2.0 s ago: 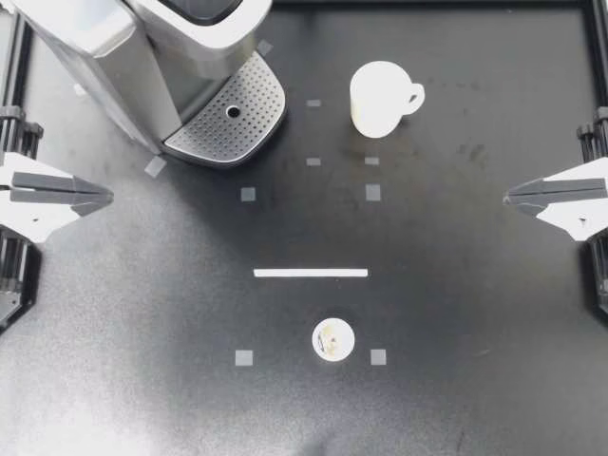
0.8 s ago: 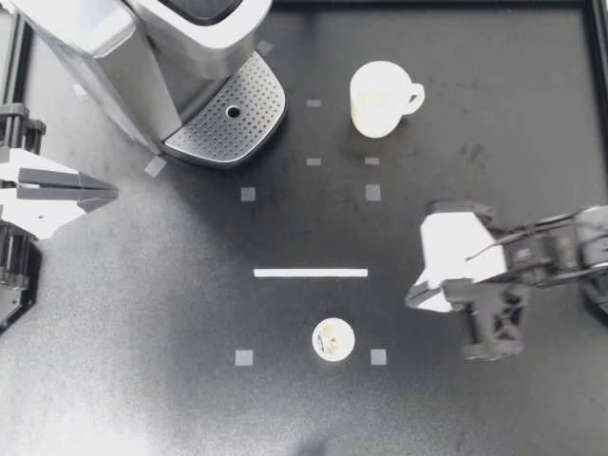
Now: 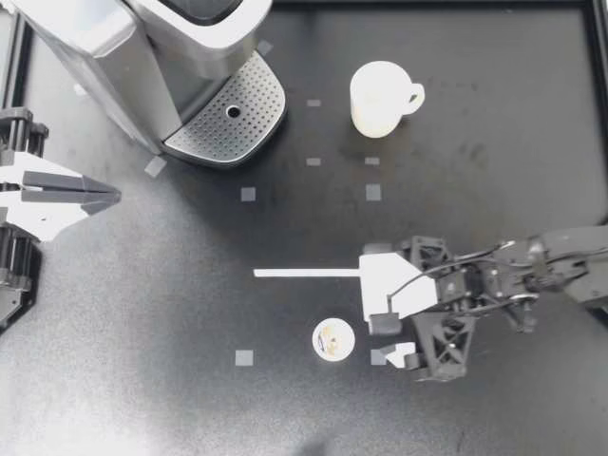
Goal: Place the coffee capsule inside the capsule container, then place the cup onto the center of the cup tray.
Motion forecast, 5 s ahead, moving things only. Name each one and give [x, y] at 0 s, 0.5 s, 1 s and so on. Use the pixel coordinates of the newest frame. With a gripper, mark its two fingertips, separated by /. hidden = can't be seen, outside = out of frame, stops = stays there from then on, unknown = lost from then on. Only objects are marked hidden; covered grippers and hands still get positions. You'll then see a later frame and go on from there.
white coffee capsule: [333, 339] [333, 339] [333, 339] [333, 339] [333, 339] [333, 339] [334, 326] [357, 279] [391, 240] [410, 231] [429, 222]
robot's left gripper: [108, 196]/[107, 200] [108, 196]/[107, 200] [108, 197]/[108, 200] [108, 198]/[108, 201] [107, 198]/[107, 201] [107, 198]/[107, 201] [114, 196]/[113, 199] [196, 135]/[196, 138] [219, 138]/[220, 141] [229, 77]/[230, 80] [222, 65]/[222, 67]
robot's right gripper: [386, 358]/[379, 286] [364, 360]/[355, 289] [355, 366]/[345, 294] [344, 373]/[333, 301] [340, 374]/[329, 303] [335, 365]/[328, 313] [330, 347]/[326, 297] [361, 298]/[361, 245] [401, 253]/[403, 204] [432, 239]/[434, 189] [455, 236]/[456, 185]

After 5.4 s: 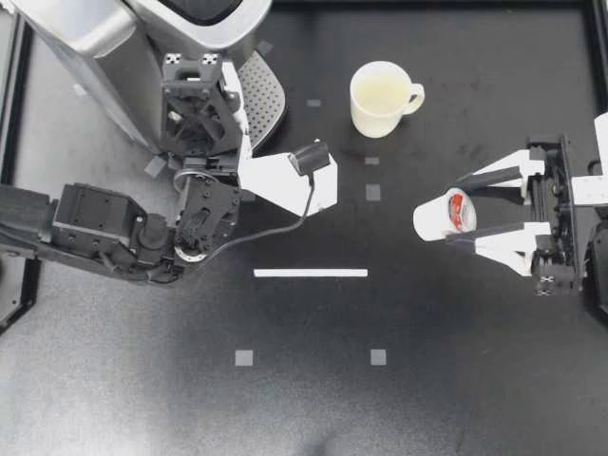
white coffee capsule: [445, 215] [445, 215] [444, 215] [444, 214] [443, 214] [438, 213] [431, 205] [407, 147] [349, 29] [299, 19] [257, 12]
silver coffee machine lid: [201, 14] [200, 13] [198, 11] [194, 10] [191, 8] [181, 4] [166, 2] stops
robot's left gripper: [210, 54]/[211, 56] [208, 46]/[208, 48] [192, 10]/[193, 13] outside outside outside outside outside outside stops
robot's right gripper: [455, 236]/[456, 185] [456, 235]/[457, 184] [456, 235]/[456, 185] [455, 236]/[456, 185] [454, 235]/[455, 184] [447, 235]/[448, 185] [442, 230]/[443, 180] [425, 156]/[434, 96] [333, 55]/outside [272, 30]/outside [249, 31]/outside

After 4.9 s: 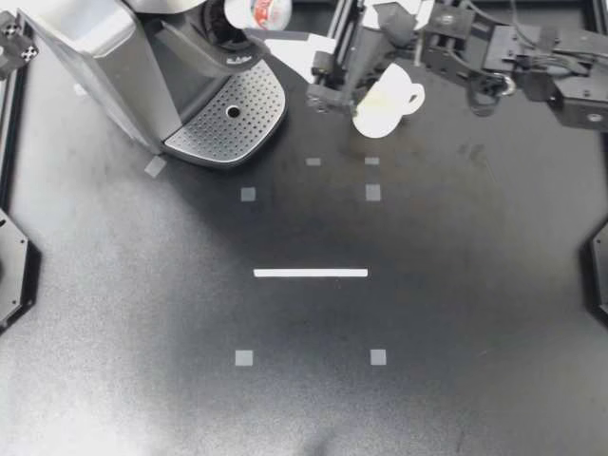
white coffee capsule: [258, 10] [249, 17] [242, 18] [237, 20] [234, 21] [234, 21] hidden hidden hidden hidden hidden
silver coffee machine lid: [166, 2] [166, 2] [166, 2] [166, 2] [166, 2] [169, 2] [183, 4] [193, 7] [198, 10] [201, 14] [201, 14]
robot's left gripper: outside outside outside outside outside outside outside outside [194, 5]/[196, 7] outside outside
robot's right gripper: [253, 30]/outside [245, 36]/outside [237, 39]/outside [229, 50]/outside [268, 90]/[291, 2] [342, 98]/[357, 36] [352, 93]/[368, 30] [352, 93]/[368, 30] [355, 106]/[370, 44] [379, 105]/[394, 44] [442, 44]/outside

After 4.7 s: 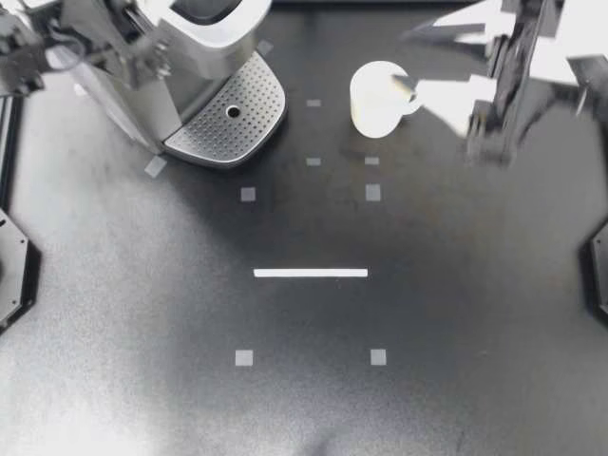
cream mug: [382, 99] [382, 99] [382, 99] [382, 99] [381, 100] [379, 102] [370, 105] [337, 102] [293, 93] [267, 88] [258, 87]
robot's left gripper: outside outside outside outside outside outside outside/[96, 0] [85, 5]/[87, 7] [69, 12]/[71, 15] [62, 14]/[64, 16] [63, 14]/[65, 16]
robot's right gripper: [399, 76]/[417, 21] [453, 41]/outside [440, 87]/[440, 46] [429, 99]/[429, 50] [423, 108]/[424, 61] [415, 112]/[415, 75] [409, 106]/[409, 99] [363, 121]/[363, 113] [318, 94]/[319, 85] [297, 90]/[298, 82] [292, 89]/[293, 82]

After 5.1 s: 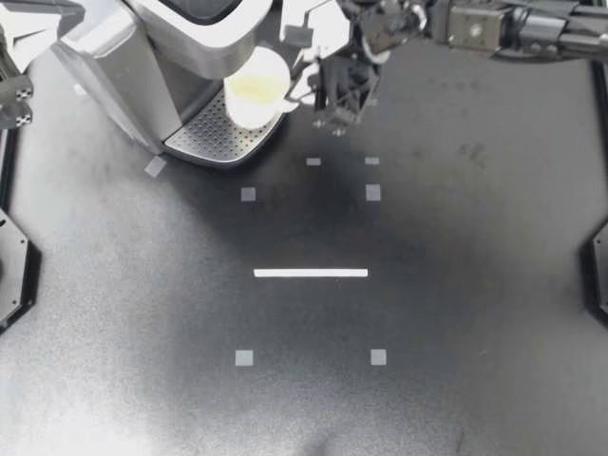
cream mug: [257, 87] [252, 90] [244, 89] [237, 93] stops
robot's left gripper: [63, 15]/[65, 17] [64, 16]/[66, 19] [65, 18]/[67, 20] [66, 18]/[67, 21] outside outside outside outside outside outside outside
robot's right gripper: [290, 93]/[291, 85] [285, 94]/[286, 87] [277, 92]/[278, 84] [268, 104]/[273, 75] [285, 113]/[293, 67] [318, 107]/[329, 62] [327, 114]/[337, 74] [326, 122]/[334, 81] stops

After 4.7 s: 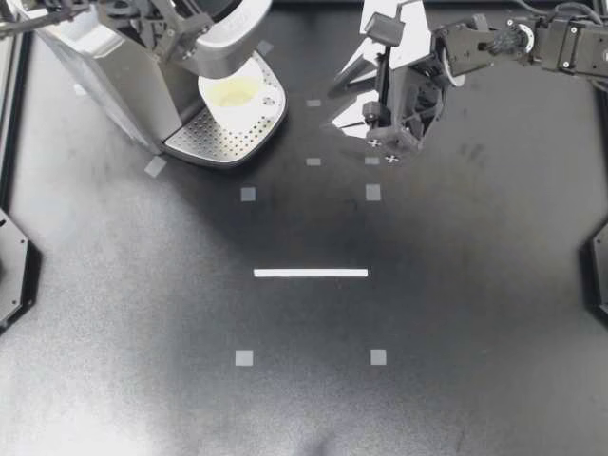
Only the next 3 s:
robot's left gripper: outside outside outside outside outside [202, 119]/[202, 122] [185, 162]/[185, 166]
robot's right gripper: [328, 125]/[336, 84] [326, 131]/[333, 90] [327, 134]/[334, 93] [327, 135]/[334, 94] [326, 134]/[333, 91] [345, 156]/[352, 104] [356, 186]/[368, 130]

